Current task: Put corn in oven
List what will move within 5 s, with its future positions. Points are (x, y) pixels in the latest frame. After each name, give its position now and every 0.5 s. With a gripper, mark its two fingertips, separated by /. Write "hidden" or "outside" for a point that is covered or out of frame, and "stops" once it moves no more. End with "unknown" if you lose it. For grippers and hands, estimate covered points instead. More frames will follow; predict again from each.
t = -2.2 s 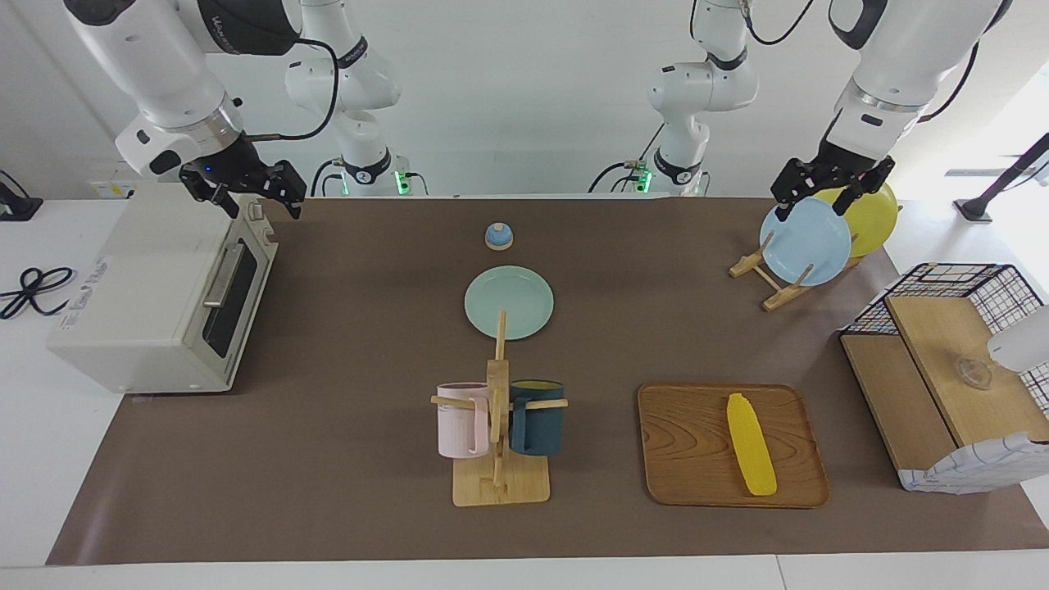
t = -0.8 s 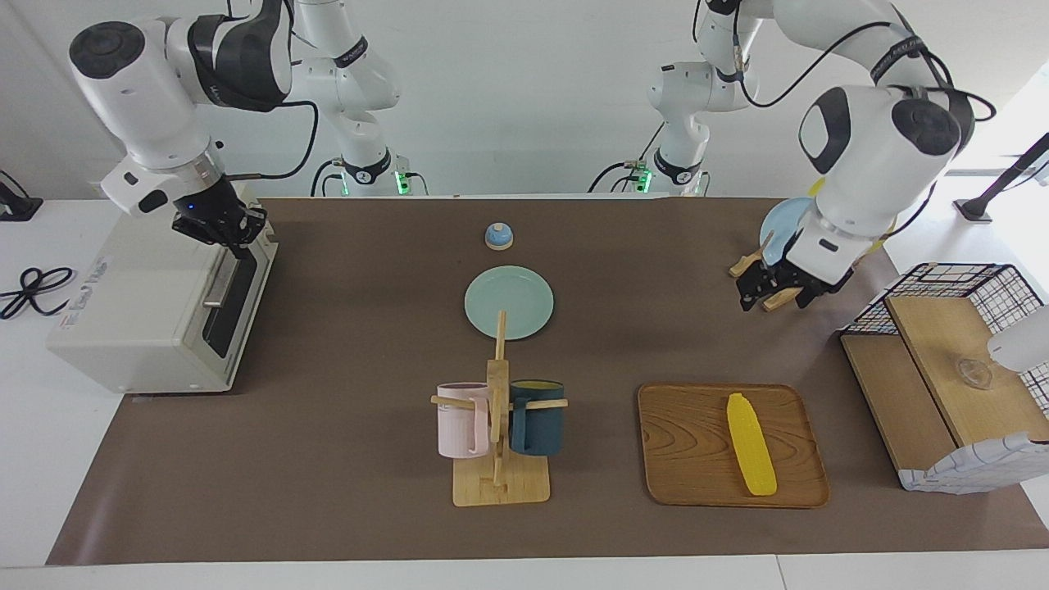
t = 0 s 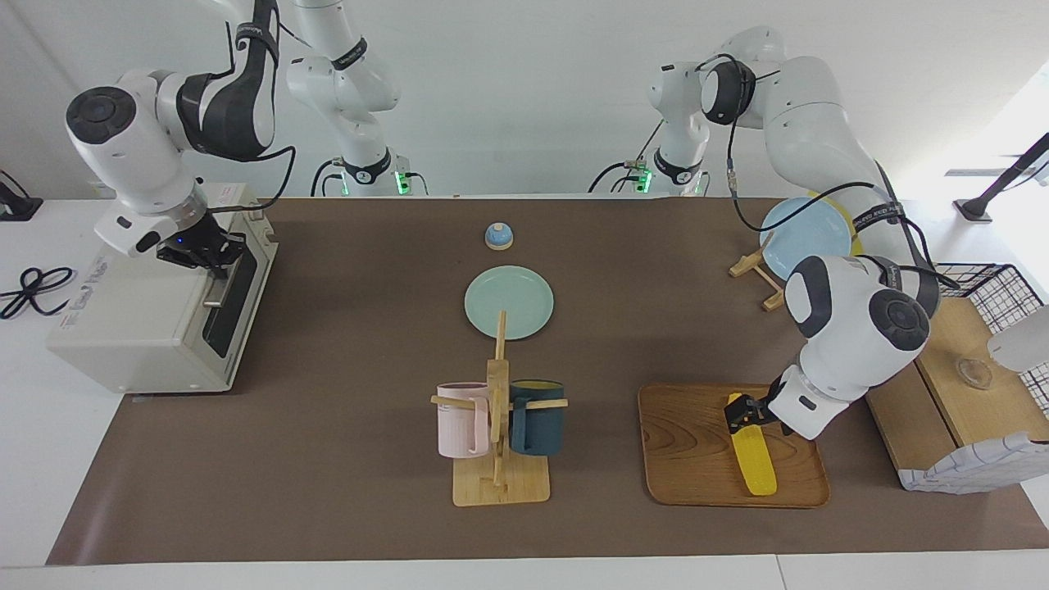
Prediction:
yellow corn cob: (751, 442) (751, 442) (750, 444) (750, 437) (747, 361) (678, 287) (576, 256) (529, 276) (516, 293) (512, 299) (511, 302)
oven door with glass window: (239, 300) (239, 300) (242, 301) (249, 303) (268, 312) (282, 319) stops
robot's left gripper: (737, 430)/(786, 431) (735, 449)/(784, 450) (730, 454)/(777, 456) (737, 451)/(766, 452) (753, 385)/(784, 386) (659, 284)/(690, 285) (552, 257)/(580, 259) (512, 286)/(538, 289) (494, 302)/(519, 304) (494, 305)/(518, 307) (488, 303)/(528, 306)
robot's right gripper: (221, 274)/(221, 273) (225, 274)/(225, 274) (240, 276)/(241, 276) (271, 284)/(272, 284) (312, 305)/(313, 305) (330, 322)/(330, 322) (335, 332)/(335, 332) (349, 327)/(349, 327) (310, 296)/(344, 295) (301, 260)/(353, 253) (319, 258)/(371, 251)

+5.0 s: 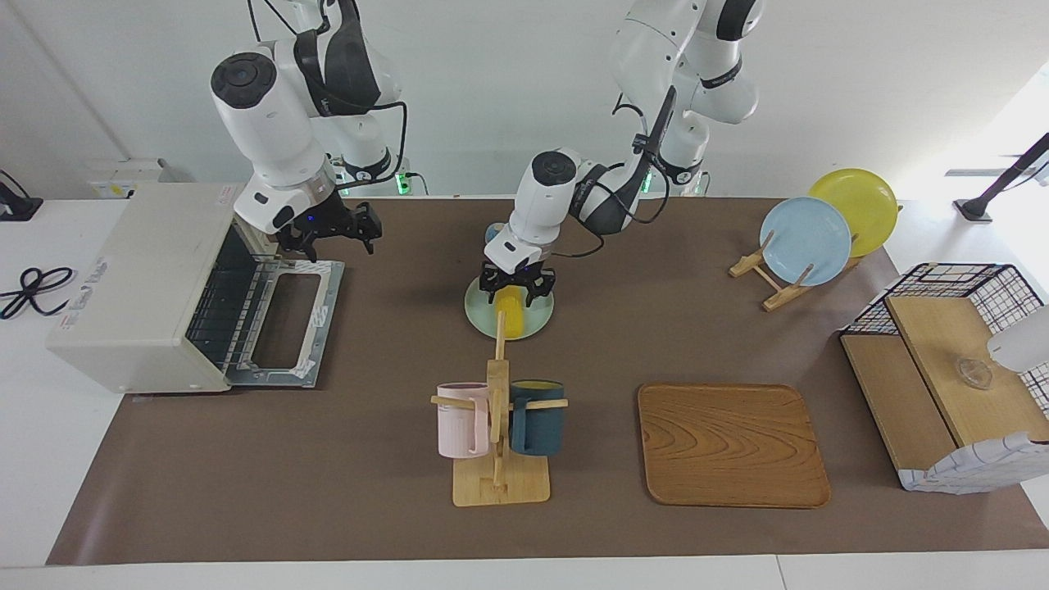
yellow corn cob: (511, 302) (511, 302) (511, 302) (511, 302) (511, 302) (511, 302) (511, 302) (510, 300) (495, 298) (478, 300) (399, 302)
pale green plate: (508, 302) (508, 302) (508, 302) (508, 302) (508, 302) (508, 302) (508, 302) (507, 301) (499, 299) (485, 301) (404, 302)
robot's left gripper: (488, 303)/(526, 307) (547, 280)/(593, 283) (676, 280)/(724, 281) (751, 273)/(801, 272) (769, 242)/(820, 241) stops
robot's right gripper: (318, 259)/(370, 251) (325, 257)/(377, 250) (397, 247)/(450, 241) (488, 256)/(536, 254) (540, 280)/(582, 279) (537, 294)/(564, 292) (535, 293)/(555, 292) (536, 294)/(551, 293) (539, 293)/(540, 293) (508, 294)/(509, 294) (442, 295)/(444, 295)

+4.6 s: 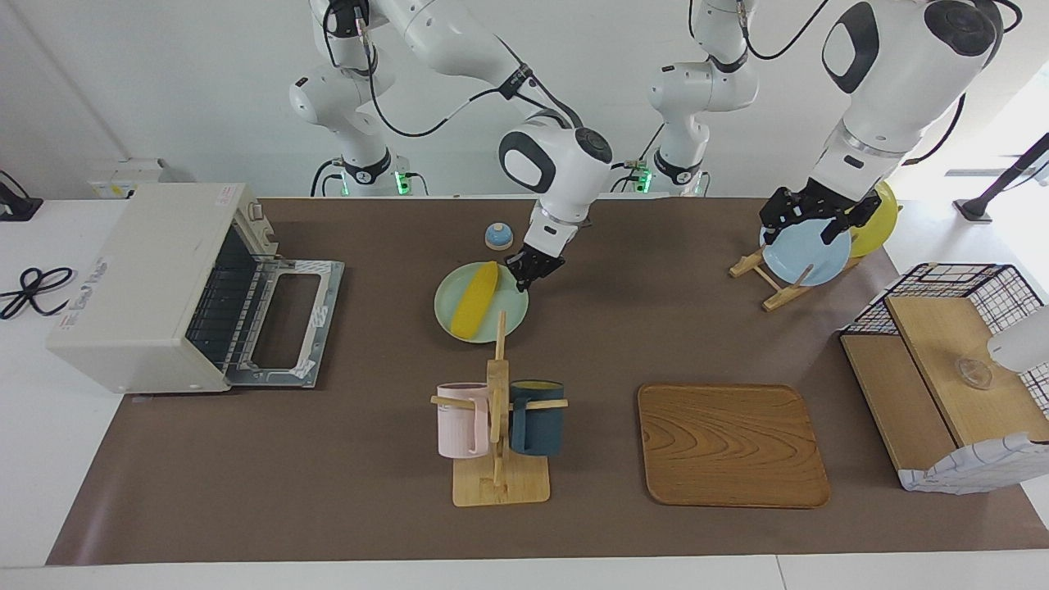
yellow corn cob: (475, 300) (375, 303) (287, 307) (242, 312) (224, 304) (217, 300) (217, 299) (228, 298) stops
pale green plate: (482, 302) (380, 302) (290, 305) (245, 308) (231, 300) (224, 296) (223, 295) (233, 296) stops
robot's right gripper: (493, 297)/(494, 297) (429, 290)/(430, 290) (335, 293)/(337, 293) (294, 296)/(295, 296) (275, 288)/(277, 288) (269, 289)/(271, 289) (264, 292)/(279, 292) (275, 293)/(292, 292) (311, 290)/(316, 289) (330, 292)/(330, 292) (343, 292)/(344, 292)

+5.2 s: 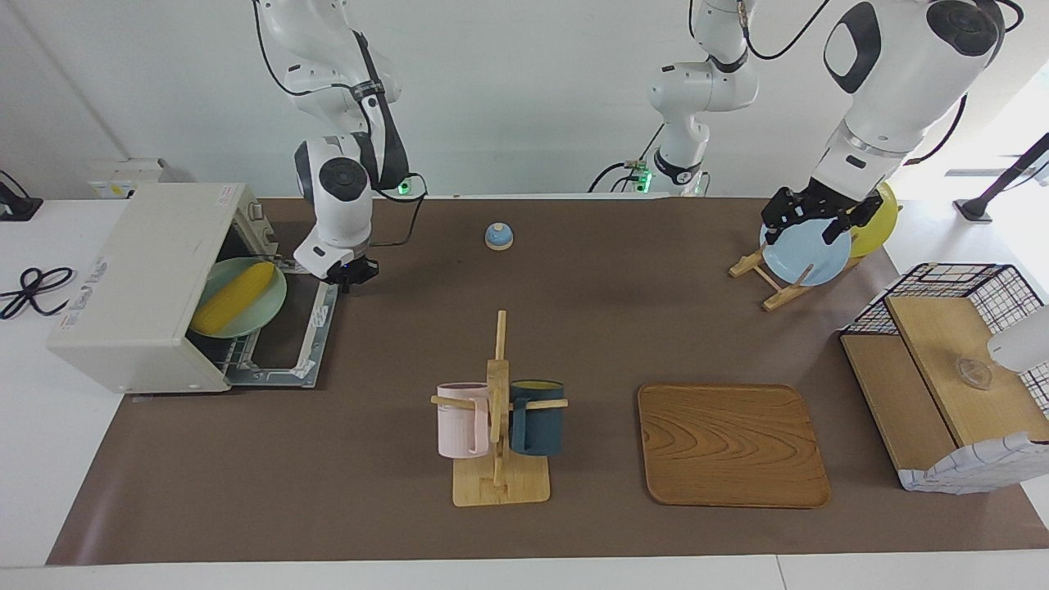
yellow corn cob: (234, 297) (234, 297) (234, 297) (231, 295) (223, 292) (202, 292) hidden hidden hidden hidden hidden
pale green plate: (238, 297) (238, 297) (238, 297) (234, 295) (225, 293) (202, 293) hidden hidden hidden hidden hidden
oven door with glass window: (287, 323) (287, 323) (287, 323) (285, 320) (274, 314) (239, 302) stops
robot's right gripper: (344, 291)/(345, 291) (342, 290)/(342, 290) (342, 293)/(342, 293) (339, 288)/(339, 288) (314, 273)/(314, 273) (245, 258)/(246, 257) (226, 254)/(226, 254) (228, 234)/(229, 234) (274, 224)/(281, 223) (283, 221)/(331, 215) (276, 220)/(333, 213)

